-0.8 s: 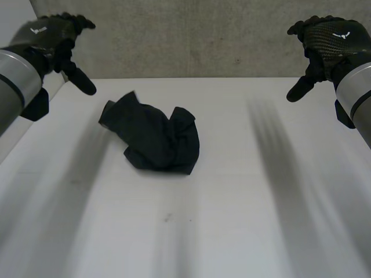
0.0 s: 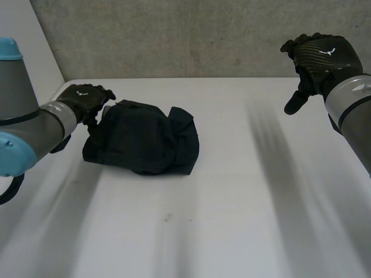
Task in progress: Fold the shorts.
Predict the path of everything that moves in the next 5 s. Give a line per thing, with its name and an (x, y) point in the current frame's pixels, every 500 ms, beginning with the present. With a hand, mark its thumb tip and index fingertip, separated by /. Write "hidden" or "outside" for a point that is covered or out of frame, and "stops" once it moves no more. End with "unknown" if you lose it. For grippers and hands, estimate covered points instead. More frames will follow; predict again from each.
dark shorts: (145, 139) (145, 139) (68, 138) (152, 151) (158, 160) (162, 166) (160, 154) (164, 146) (188, 139) (201, 142) (204, 142)
left gloved robot hand: (94, 133)/(114, 97) (97, 168)/(110, 137) (10, 51)/(10, 32) (223, 142)/(235, 126) (155, 196)/(164, 165) (101, 233)/(107, 191) (94, 188)/(103, 154) (82, 113)/(92, 90) (113, 68)/(119, 54) (137, 101)/(148, 59) (148, 206)/(158, 171)
right gloved robot hand: (288, 111)/(282, 50) (282, 118)/(276, 58) (282, 122)/(273, 64) (285, 111)/(277, 49) (263, 164)/(247, 115) (244, 202)/(223, 168) (243, 170)/(229, 148) (257, 113)/(246, 92) (271, 68)/(262, 54) (271, 126)/(257, 86) (275, 193)/(259, 155)

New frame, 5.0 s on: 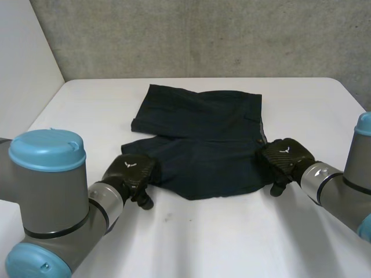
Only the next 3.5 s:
dark shorts: (204, 142) (203, 138) (203, 134) (200, 180) (198, 177) (197, 164) stops
left gloved robot hand: (148, 206)/(158, 171) (147, 183)/(154, 153) (145, 164)/(150, 149) (123, 207)/(132, 190) (128, 166)/(135, 152) (144, 128)/(154, 106) (144, 123)/(155, 91) (137, 114)/(146, 78)
right gloved robot hand: (275, 193)/(259, 155) (271, 179)/(259, 151) (272, 167)/(261, 145) (280, 207)/(269, 188) (270, 167)/(260, 152) (269, 140)/(254, 117) (273, 172)/(257, 135) (271, 207)/(260, 159)

